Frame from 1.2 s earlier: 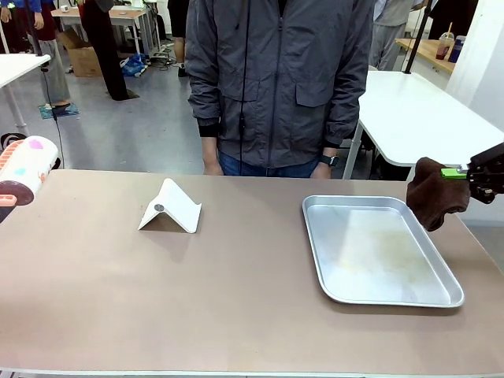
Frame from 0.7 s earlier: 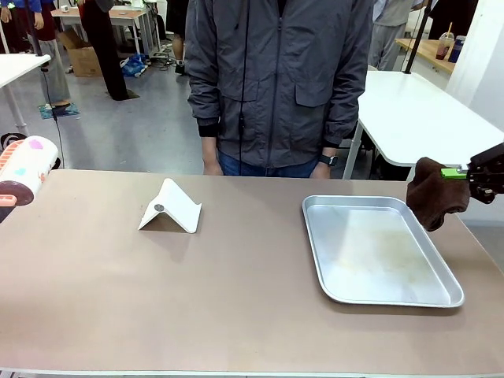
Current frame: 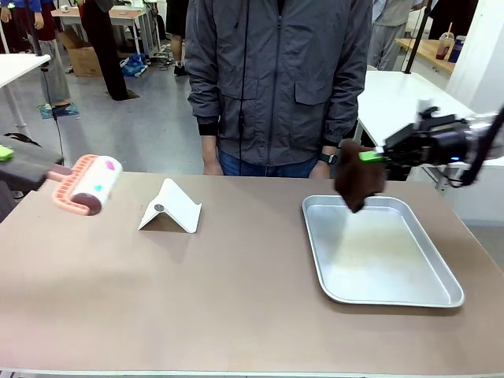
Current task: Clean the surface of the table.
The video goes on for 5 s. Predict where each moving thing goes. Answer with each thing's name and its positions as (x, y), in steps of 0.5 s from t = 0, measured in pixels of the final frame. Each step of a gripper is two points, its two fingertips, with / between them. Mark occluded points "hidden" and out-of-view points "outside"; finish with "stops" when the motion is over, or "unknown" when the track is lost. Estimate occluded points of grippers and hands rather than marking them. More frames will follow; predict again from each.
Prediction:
pink lint roller with black handle: (68, 180) (123, 197) (151, 197) (160, 193) (167, 189) (172, 188) (175, 192) (177, 195) (176, 194) (178, 197) (179, 198)
brown cloth: (358, 175) (288, 198) (271, 212) (270, 219) (271, 225) (270, 231) (268, 236) (266, 241) (265, 244) (262, 246) (262, 247)
robot's left gripper: (6, 158)/(5, 171) (96, 175)/(88, 181) (135, 179)/(127, 184) (135, 179)/(127, 184) (140, 174)/(132, 179) (162, 166)/(154, 170) (164, 175)/(156, 178) (165, 175)/(157, 178) (164, 175)/(156, 179) (166, 180)/(158, 183) (168, 180)/(158, 185)
robot's right gripper: (360, 162)/(360, 158) (284, 182)/(283, 180) (269, 202)/(267, 199) (268, 203)/(266, 200) (270, 210)/(268, 208) (268, 217)/(266, 215) (264, 228)/(261, 226) (262, 237)/(260, 235) (260, 239)/(258, 237) stops

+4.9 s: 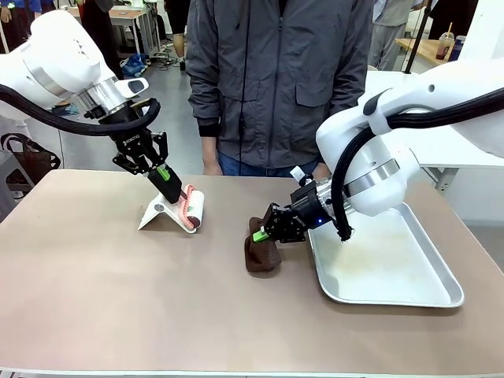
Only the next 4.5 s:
robot's left gripper: (167, 181)/(160, 184) (168, 182)/(152, 189) (165, 169)/(133, 182) (138, 161)/(103, 175) (64, 176)/(35, 204) (33, 168)/(19, 207) (49, 150)/(44, 187) (42, 146)/(37, 184) stops
robot's right gripper: (257, 241)/(255, 239) (271, 246)/(250, 229) (273, 246)/(251, 229) (289, 228)/(262, 216) (310, 216)/(291, 193) (347, 222)/(349, 191) (358, 206)/(364, 175) (354, 210)/(359, 179) stops

